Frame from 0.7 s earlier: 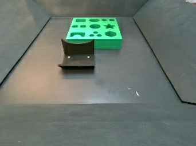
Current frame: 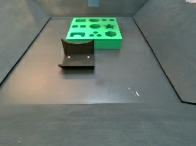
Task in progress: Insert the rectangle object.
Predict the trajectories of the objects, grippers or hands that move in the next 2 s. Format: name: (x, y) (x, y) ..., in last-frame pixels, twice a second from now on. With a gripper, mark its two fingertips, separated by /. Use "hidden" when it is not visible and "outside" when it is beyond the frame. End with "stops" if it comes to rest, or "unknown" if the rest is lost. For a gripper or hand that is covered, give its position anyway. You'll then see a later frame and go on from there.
blue rectangular block: (94, 1) (88, 6) (84, 10) (81, 10) (80, 15)
robot gripper: outside (82, 2)/(95, 2) (78, 8)/(90, 8) (75, 8)/(87, 9) (74, 14)/(86, 14)

